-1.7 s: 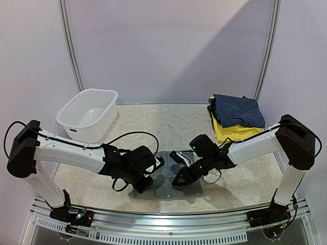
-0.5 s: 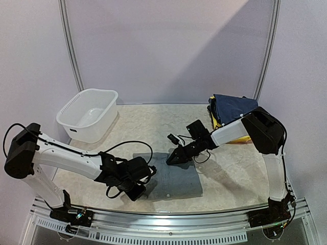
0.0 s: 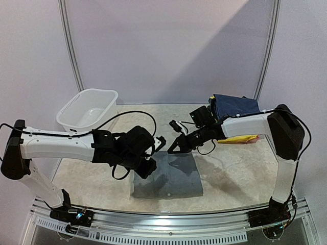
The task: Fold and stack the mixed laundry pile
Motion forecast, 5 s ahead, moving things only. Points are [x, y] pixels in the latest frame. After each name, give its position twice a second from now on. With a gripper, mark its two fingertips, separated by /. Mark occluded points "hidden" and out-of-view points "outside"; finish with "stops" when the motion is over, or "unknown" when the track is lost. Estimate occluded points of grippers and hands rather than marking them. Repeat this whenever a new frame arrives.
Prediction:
folded grey button shirt: [168, 176] [168, 175] [168, 174] [168, 174] [168, 174] [168, 174] [168, 174] [167, 173] [166, 171] [165, 170] [165, 168]
robot's left gripper: [152, 167]/[155, 169] [150, 156]/[152, 157] [148, 156]/[149, 157] [144, 156]/[145, 157] [146, 145]/[151, 148] [169, 156]/[174, 169] [171, 183]/[170, 198] [171, 185]/[171, 199] [170, 189]/[170, 194] [164, 187]/[164, 188] [163, 185]/[163, 186]
robot's right gripper: [168, 153]/[170, 153] [171, 179]/[173, 179] [172, 186]/[174, 186] [173, 187]/[175, 186] [173, 178]/[178, 177] [197, 159]/[209, 160] [209, 159]/[224, 161] [210, 161]/[224, 163] [208, 161]/[222, 164] [197, 164]/[208, 170] [188, 160]/[195, 167]

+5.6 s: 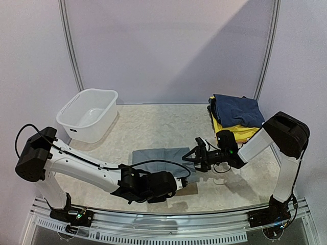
folded grey button shirt: [165, 167] [165, 167] [164, 170] [171, 160] [178, 147] [188, 136] [202, 126] [213, 115] [223, 104] [234, 97] [235, 104]
robot's left gripper: [163, 184]/[163, 185] [163, 185]/[163, 186] [161, 177]/[167, 199] [149, 164]/[161, 185] [138, 157]/[153, 174] [130, 154]/[147, 169] stops
robot's right gripper: [183, 159]/[189, 167] [182, 161]/[185, 165] [181, 162]/[181, 162] [184, 152]/[185, 152] [191, 136]/[192, 136] [198, 120]/[199, 120] [211, 110]/[212, 110] [217, 94]/[217, 93] [225, 80]/[225, 80] [242, 78]/[243, 78] [246, 89]/[247, 89]

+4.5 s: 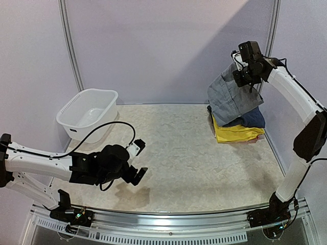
folded grey button shirt: [234, 97] [235, 104] [236, 107] stops
robot's left gripper: [129, 154]/[147, 169] [131, 155]/[147, 170] [131, 156]/[148, 171] [131, 156]/[148, 171] [132, 157]/[148, 172] [132, 157]/[149, 172] [132, 157]/[149, 172] [130, 155]/[147, 169] [128, 150]/[146, 164] [119, 140]/[138, 152] [108, 136]/[129, 146]
robot's right gripper: [241, 78]/[242, 78] [246, 88]/[246, 88] [249, 96]/[249, 96] [250, 102]/[250, 102] [246, 100]/[260, 98] [240, 84]/[257, 85] [223, 100]/[239, 100] [223, 101]/[238, 101] [223, 81]/[240, 81] [206, 93]/[223, 93] [207, 119]/[222, 117]

